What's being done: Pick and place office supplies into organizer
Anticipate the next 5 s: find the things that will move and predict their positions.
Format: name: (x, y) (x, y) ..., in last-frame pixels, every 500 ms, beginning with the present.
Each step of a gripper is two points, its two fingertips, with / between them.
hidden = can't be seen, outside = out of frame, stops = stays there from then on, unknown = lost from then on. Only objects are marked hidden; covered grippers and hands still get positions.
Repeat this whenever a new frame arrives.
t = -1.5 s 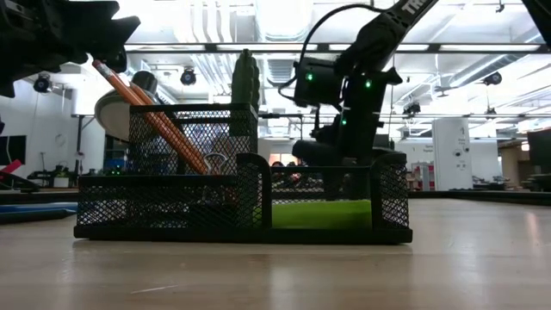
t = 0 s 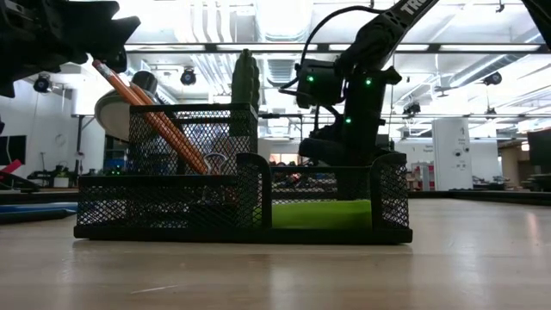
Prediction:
black pen: hidden hidden (324, 108) (299, 71) (273, 36) (222, 32) (200, 57) (206, 91) (207, 106) (209, 113) (203, 123)
robot's right gripper: (346, 210)/(347, 210) (333, 170)/(334, 171) (313, 114)/(313, 114) (283, 55)/(283, 55) (272, 21)/(272, 22) (213, 17)/(214, 18) (189, 30)/(189, 31) (195, 72)/(195, 73) (195, 89)/(195, 90) (196, 97)/(197, 98) (195, 94)/(199, 100)

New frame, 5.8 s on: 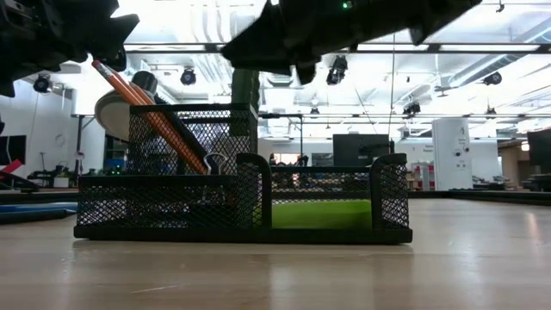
robot's right gripper: (221, 54)/(226, 61) (278, 79)/(294, 91) (274, 107)/(296, 117) (285, 168)/(310, 172) (302, 198)/(325, 197) (300, 208)/(324, 207) (305, 220)/(326, 218) (308, 221)/(323, 219) (317, 221)/(318, 221) (317, 210)/(318, 210) (292, 172)/(293, 172)

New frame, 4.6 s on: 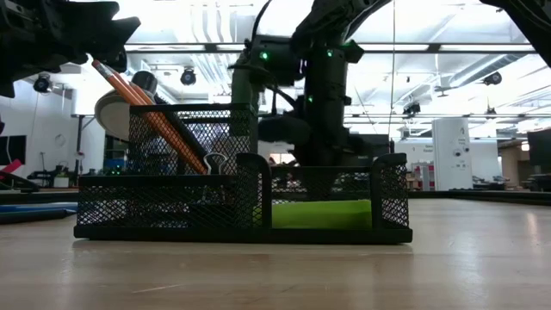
black pen: hidden (295, 151) (259, 71) (235, 54) (211, 37) (206, 38) (215, 62) (202, 95) (191, 116) (180, 137) (178, 141)
robot's right gripper: (315, 204)/(315, 204) (289, 155)/(289, 155) (251, 71)/(252, 71) (200, 42)/(201, 43) (191, 32)/(191, 33) (198, 24)/(198, 25) (208, 53)/(208, 53) (193, 85)/(193, 85) (200, 105)/(200, 105) (197, 100)/(202, 109) (246, 41)/(249, 47)

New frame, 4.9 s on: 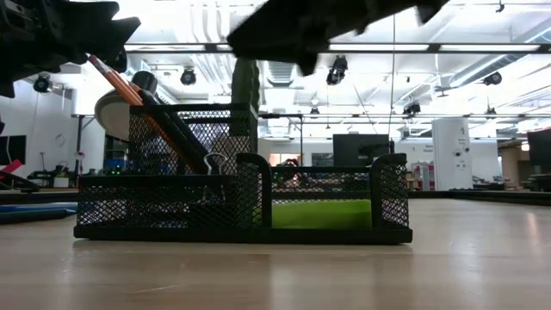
robot's left gripper: (138, 25)/(121, 15) (138, 25)/(121, 15) (139, 25)/(122, 16) (139, 26)/(122, 17) (139, 26)/(122, 17) (139, 27)/(122, 18) (143, 39)/(127, 31) (151, 30)/(135, 18) (162, 16)/outside (178, 114)/(174, 94) (195, 86)/(190, 63)
robot's right gripper: (224, 43)/(227, 50) (352, 89)/(350, 90) (360, 97)/(360, 97) (399, 74)/(399, 74) (412, 71)/(412, 71) (416, 58)/(416, 58) (418, 62)/(418, 62) (418, 58)/(418, 58) (414, 75)/(414, 75) (412, 87)/(412, 87) (412, 86)/(412, 86)

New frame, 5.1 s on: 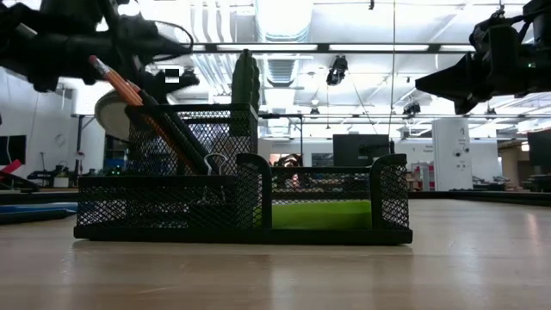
robot's left gripper: (197, 71)/(190, 46) (208, 20)/outside (217, 75)/(220, 49) (204, 88)/(214, 63) (168, 65)/(185, 47) (117, 13)/outside (16, 8)/(60, 4) outside outside outside outside
robot's right gripper: (412, 85)/(412, 85) (412, 86)/(412, 86) (412, 86)/(412, 86) (412, 86)/(412, 86) (412, 86)/(412, 86) (412, 86)/(412, 86) (412, 105)/(412, 105) (411, 118)/(411, 118) stops

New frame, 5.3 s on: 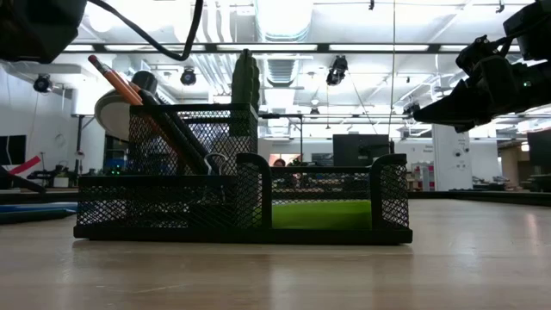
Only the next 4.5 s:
black binder clip: hidden hidden hidden hidden hidden hidden hidden hidden (60, 121) (118, 126)
robot's left gripper: outside outside outside outside outside outside outside outside (70, 71)/(70, 71) (116, 100)/(116, 100)

